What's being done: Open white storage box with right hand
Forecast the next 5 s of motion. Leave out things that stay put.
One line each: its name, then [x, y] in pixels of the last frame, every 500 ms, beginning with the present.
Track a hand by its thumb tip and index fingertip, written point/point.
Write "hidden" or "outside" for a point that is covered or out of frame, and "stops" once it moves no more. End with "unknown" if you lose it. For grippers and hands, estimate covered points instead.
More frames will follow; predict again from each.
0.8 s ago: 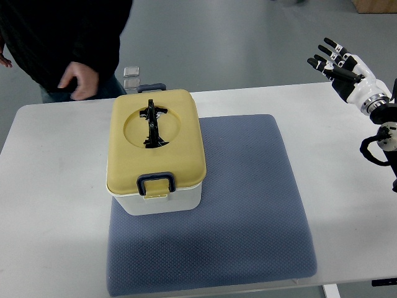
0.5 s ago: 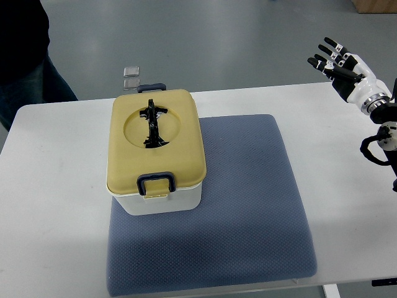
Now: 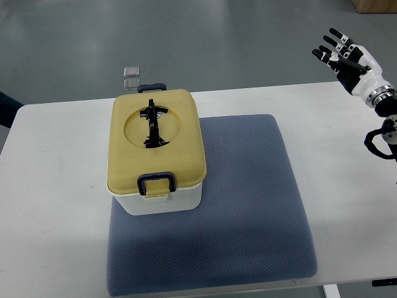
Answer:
white and black robot hand: [313, 52]/[330, 30] [316, 51]/[333, 25] [318, 50]/[336, 21] [297, 52]/[302, 13] [239, 59]/[212, 2] [212, 86]/[168, 51] [185, 113]/[123, 100] [166, 113]/[110, 107] [169, 114]/[135, 114] [164, 112]/[143, 116] [161, 112]/[143, 116]

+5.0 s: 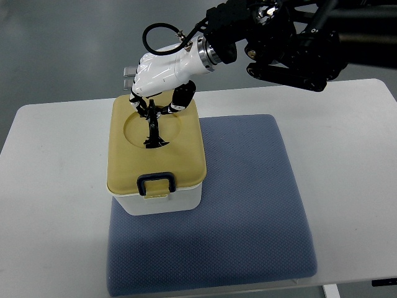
yellow lid with black handle: [156, 141] [155, 141] [149, 136] [163, 104] [234, 85] [271, 121] [253, 152] [248, 157] stops
white and black robot hand: [161, 112]/[143, 116] [161, 115]/[142, 119] [156, 114]/[137, 117] [174, 79]/[156, 81] [249, 63]/[233, 62] [285, 103]/[270, 102] [266, 137]/[251, 136] [261, 103]/[242, 87] [276, 57]/[268, 27] [299, 49]/[313, 18] [301, 71]/[315, 45]

